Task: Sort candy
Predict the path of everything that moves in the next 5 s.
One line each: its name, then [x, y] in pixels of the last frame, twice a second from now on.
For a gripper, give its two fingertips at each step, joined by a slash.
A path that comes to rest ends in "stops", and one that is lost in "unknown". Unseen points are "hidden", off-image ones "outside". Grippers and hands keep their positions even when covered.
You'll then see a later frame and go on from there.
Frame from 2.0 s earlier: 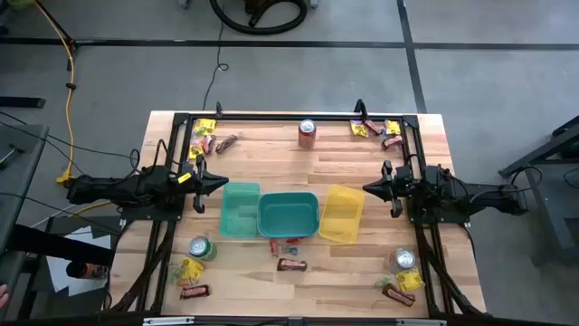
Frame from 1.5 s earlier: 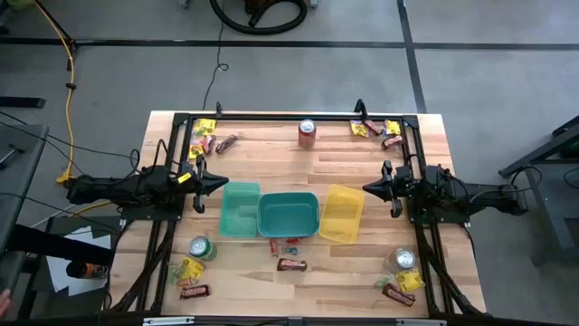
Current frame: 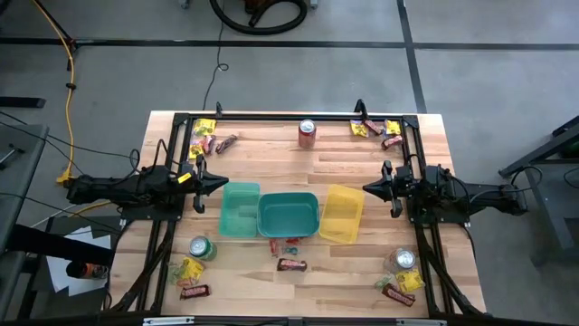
brown candy bar: [226, 144] [226, 144] [226, 144] [226, 144] [226, 144] [226, 144] [226, 144] [226, 144] [228, 145] [271, 148] [293, 202]
robot's left gripper: [228, 180]/[228, 180] [228, 180]/[228, 180] [228, 180]/[228, 180] [228, 179]/[228, 179] [174, 136]/[174, 136] [229, 129]/[230, 129] [229, 133]/[236, 134] [226, 137]/[233, 139] [228, 144]/[229, 144] [277, 151]/[277, 151] [289, 204]/[289, 206]

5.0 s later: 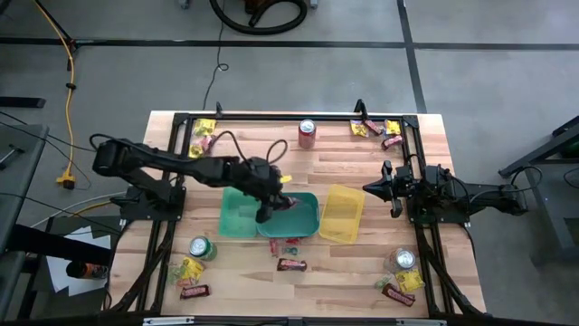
brown candy bar: [293, 202] [299, 225] stops
brown candy bar: [291, 265] [291, 265] [291, 265] [291, 265] [291, 265] [291, 265] [291, 265] [296, 261] [300, 257] [300, 245] [298, 231]
robot's left gripper: [289, 204]/[289, 206] [292, 199]/[292, 212] [277, 177]/[279, 190] [254, 169]/[257, 180] [246, 172]/[246, 186] [244, 166]/[245, 179] [243, 162]/[245, 175] stops
robot's right gripper: [363, 188]/[363, 188] [363, 188]/[363, 188] [363, 186]/[363, 186] [372, 162]/[372, 162] [318, 229]/[318, 226] [316, 266]/[313, 257] [308, 275]/[307, 265] [299, 273]/[299, 263] [308, 262]/[308, 261] [304, 219]/[304, 219] [304, 221]/[304, 210]

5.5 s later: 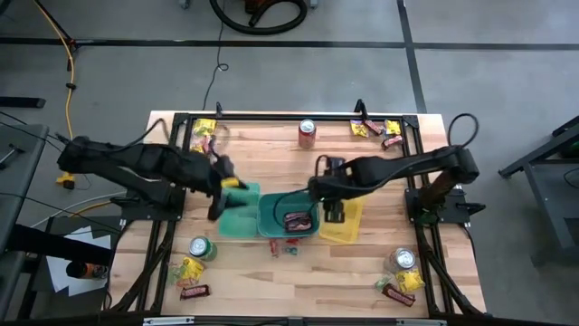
brown candy bar: [194, 292] [194, 292] [194, 292] hidden hidden hidden [267, 195] [286, 213] [297, 216] [306, 214] [306, 214]
robot's left gripper: [247, 193]/[246, 208] [206, 267]/[199, 285] [199, 292]/[189, 307] [204, 288]/[199, 302] [206, 283]/[202, 296] [204, 296]/[204, 296] [265, 193]/[265, 193] [295, 210]/[295, 210] [291, 204]/[292, 210] [275, 159]/[277, 173] [262, 131]/[266, 143]
robot's right gripper: [325, 198]/[325, 183] [338, 170]/[343, 156] [338, 170]/[342, 156] [338, 170]/[343, 156] [338, 170]/[343, 156] [338, 170]/[342, 156] [338, 171]/[342, 156] [341, 172]/[346, 157] [341, 171]/[348, 158] [341, 163]/[352, 155] [352, 132]/[365, 126]

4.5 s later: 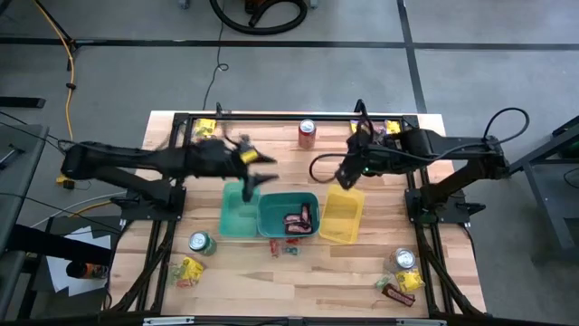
brown candy bar: [373, 127] [373, 127] [373, 127] [373, 127] [373, 127] [373, 127] [362, 112] [343, 126] [318, 160] [293, 195] [283, 208]
robot's left gripper: [275, 159]/[277, 173] [262, 131]/[266, 143] [258, 121]/[265, 131] [254, 113]/[262, 123] [253, 110]/[260, 119] [252, 109]/[260, 119] [229, 94]/[238, 104] [238, 107]/[243, 119] [241, 106]/[244, 115] [242, 106]/[244, 114] [248, 137]/[248, 149]
robot's right gripper: [341, 163]/[352, 155] [352, 132]/[365, 126] [366, 121]/[376, 115] [369, 135]/[379, 130] [369, 129]/[380, 125] [373, 135]/[379, 132] [370, 117]/[371, 117] [326, 157]/[326, 157] [299, 210]/[299, 209] [298, 219]/[298, 206] [301, 192]/[305, 175]

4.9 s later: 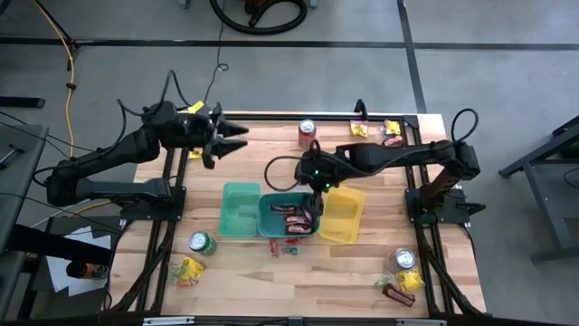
brown candy bar: hidden hidden [209, 144] [223, 138] [236, 133] [251, 137] [273, 177] [279, 205] [275, 225] stops
robot's left gripper: [248, 132]/[247, 143] [230, 142]/[238, 149] [206, 139]/[216, 143] [205, 141]/[216, 143] [216, 144]/[216, 144] [258, 140]/[259, 140] [276, 192]/[276, 194] [280, 203]/[279, 208] [278, 180]/[277, 194] [267, 150]/[269, 161] [263, 148]/[266, 159]
robot's right gripper: [298, 200]/[301, 184] [328, 173]/[335, 157] [335, 164]/[343, 151] [335, 165]/[343, 151] [335, 165]/[342, 151] [322, 165]/[329, 151] [314, 178]/[316, 165] [318, 179]/[319, 167] [322, 176]/[324, 164] [342, 159]/[356, 152] [376, 127]/[393, 130]

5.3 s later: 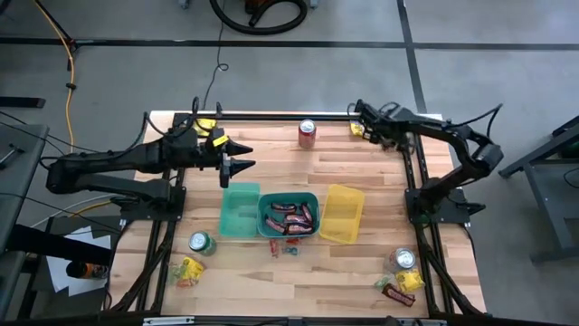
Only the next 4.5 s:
brown candy bar: [392, 142] hidden hidden hidden [322, 162] [295, 196] [284, 218] stops
robot's left gripper: [252, 150]/[254, 162] [241, 141]/[244, 152] [239, 136]/[244, 146] [237, 132]/[243, 142] [235, 129]/[242, 139] [235, 129]/[242, 139] [236, 131]/[242, 140] [239, 135]/[244, 146] stops
robot's right gripper: [381, 143]/[396, 148] [383, 139]/[394, 149] [389, 146]/[393, 149] [364, 129]/[365, 129] [322, 172]/[322, 171] [300, 205]/[302, 199] [300, 198]/[302, 187] [317, 221]/[320, 212] [370, 290]/[371, 277] [406, 324]/[407, 308]

